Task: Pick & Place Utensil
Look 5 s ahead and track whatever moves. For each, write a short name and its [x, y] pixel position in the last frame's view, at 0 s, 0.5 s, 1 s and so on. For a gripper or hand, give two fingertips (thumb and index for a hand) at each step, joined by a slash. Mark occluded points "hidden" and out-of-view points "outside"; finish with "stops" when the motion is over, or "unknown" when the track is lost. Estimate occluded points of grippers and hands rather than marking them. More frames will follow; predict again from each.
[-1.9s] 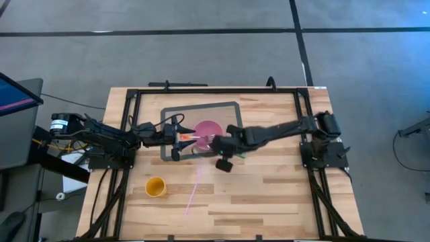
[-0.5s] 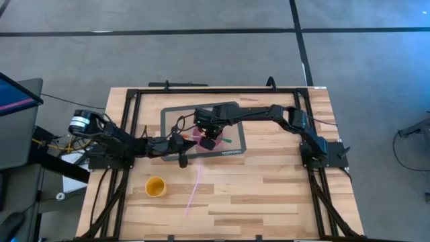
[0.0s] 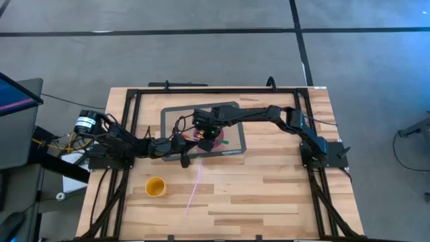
robot's left gripper: [198, 144]/[198, 144] [198, 141]/[198, 141] [198, 141]/[198, 141] [199, 144]/[199, 144] [197, 149]/[197, 149] [196, 152]/[196, 152] [189, 150]/[189, 150] [189, 150]/[189, 150] [191, 144]/[192, 146] [196, 153]/[197, 160] [191, 168]/[191, 174]
robot's right gripper: [207, 138]/[207, 138] [206, 138]/[207, 137] [207, 136]/[208, 134] [204, 128]/[205, 125] [206, 122]/[207, 119] [217, 132]/[217, 128] [236, 135]/[237, 131] [237, 152]/[237, 148] [239, 148]/[239, 145] stops

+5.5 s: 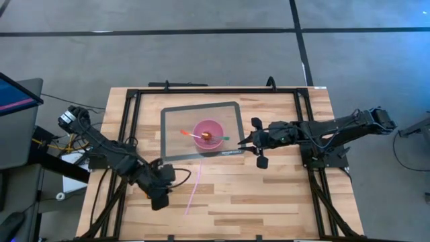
yellow cup: [156, 187] [156, 187] [156, 187] [159, 184] [168, 176] hidden hidden hidden hidden hidden hidden
robot's left gripper: [171, 185]/[171, 191] [158, 190]/[160, 196] [156, 190]/[157, 195] [154, 189]/[155, 190] [170, 179]/[170, 179] [179, 157]/[179, 157] [169, 136]/[169, 136] [172, 122]/[173, 123] [172, 125]/[172, 125] [173, 123]/[174, 125] [174, 122]/[176, 126]

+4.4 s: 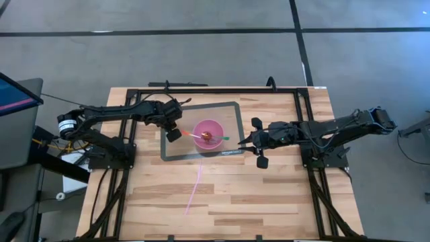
pink straw: [195, 187] [195, 187] [195, 187] [195, 187] [195, 187] [195, 187] [195, 187] [195, 187] [193, 182] [190, 175] [189, 167]
robot's left gripper: [173, 124]/[174, 125] [173, 122]/[175, 125] [177, 117]/[179, 122] [180, 113]/[182, 118] [193, 134]/[194, 138] [194, 161]/[195, 165] [194, 166]/[195, 169] [199, 170]/[201, 173] [198, 170]/[200, 174] [199, 171]/[200, 172] [204, 164]/[204, 164]

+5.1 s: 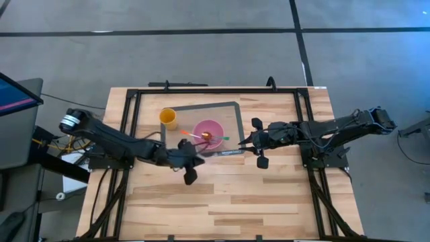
pink straw: [189, 165] [185, 143] [179, 125] [177, 108] [176, 101] [175, 108] [176, 112] stops
robot's left gripper: [204, 162]/[204, 162] [197, 141]/[197, 142] [190, 118]/[190, 118] [180, 95]/[180, 95] [181, 93]/[181, 94] [180, 101]/[180, 102] [179, 110]/[179, 110] [177, 111]/[178, 112] [177, 106]/[179, 109] [184, 115]/[185, 119] [187, 129]/[187, 131]

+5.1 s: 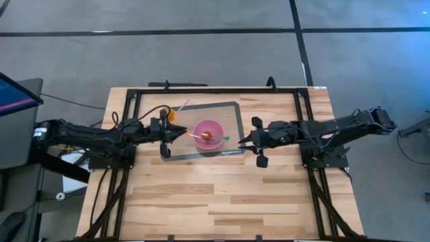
robot's left gripper: [186, 129]/[187, 131] [179, 125]/[179, 125] [170, 122]/[170, 122] [162, 122]/[162, 122] [159, 119]/[159, 119] [157, 121]/[157, 121] [162, 127]/[162, 127] [165, 128]/[165, 129] [167, 131]/[167, 131] [170, 133]/[170, 134] [170, 133]/[170, 134]
robot's right gripper: [239, 148]/[239, 144] [245, 138]/[245, 134] [255, 137]/[255, 133] [273, 129]/[273, 126] [278, 135]/[277, 132] [283, 141]/[282, 137] [278, 141]/[278, 138] [278, 141]/[278, 138] [278, 141]/[277, 138] [278, 142]/[277, 138] [272, 145]/[272, 141]

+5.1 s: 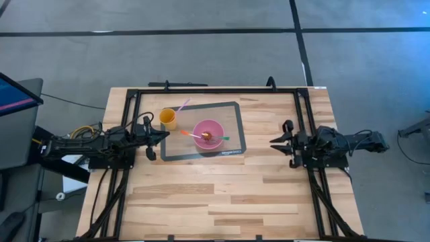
human hand: outside outside outside outside outside outside [11, 240]/[2, 237] [20, 229]/[7, 219] [21, 227]/[10, 217] stops

